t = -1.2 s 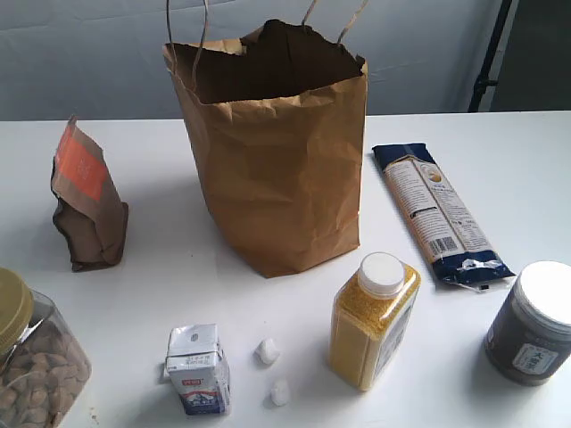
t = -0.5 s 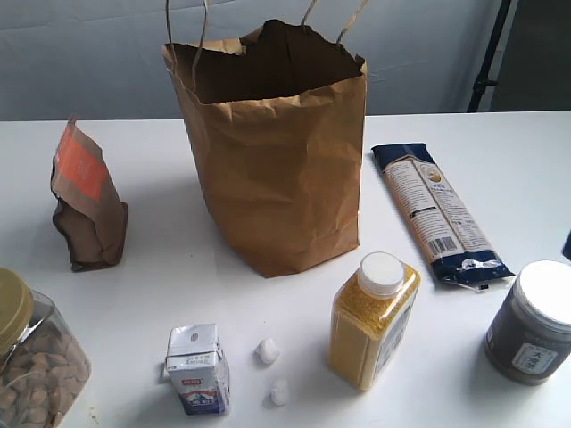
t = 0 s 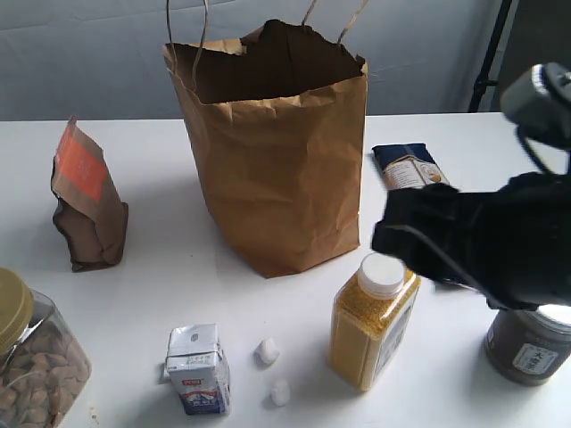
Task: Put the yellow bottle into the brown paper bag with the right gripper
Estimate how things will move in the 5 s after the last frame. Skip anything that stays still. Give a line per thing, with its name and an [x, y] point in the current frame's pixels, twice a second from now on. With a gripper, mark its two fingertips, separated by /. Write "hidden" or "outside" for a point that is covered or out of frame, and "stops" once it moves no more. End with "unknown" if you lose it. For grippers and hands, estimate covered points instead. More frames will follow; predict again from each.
yellow bottle with white cap: [375, 321] [377, 321] [376, 281] [351, 178] [318, 90] [290, 27] [278, 62] [280, 37] hidden hidden hidden
large brown paper bag: [275, 148] [275, 148] [275, 148] [275, 148] [275, 148] [275, 148] [275, 148] [275, 148] [278, 147] [287, 145] [277, 146]
robot's right gripper: [375, 234]/[438, 257] [334, 305]/[395, 326] [376, 293]/[436, 290] [317, 169]/[379, 158] outside outside [242, 8]/[296, 1] outside [244, 48]/[296, 42] outside [397, 57]/[397, 57]

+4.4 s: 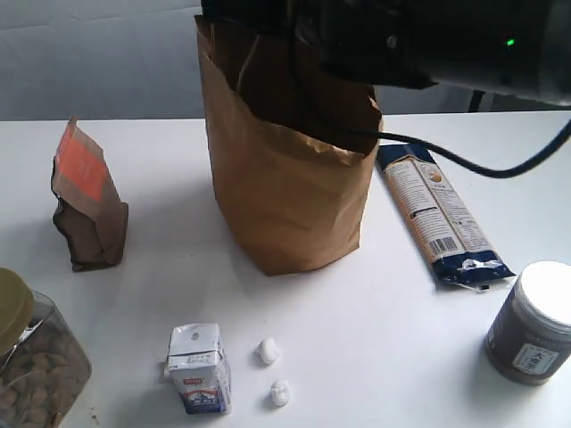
large brown paper bag: [289, 145] [279, 146] [268, 147] stops
robot's right gripper: [275, 1]/outside [349, 11]/[349, 11] [564, 144]/[564, 144] outside outside outside outside outside outside stops

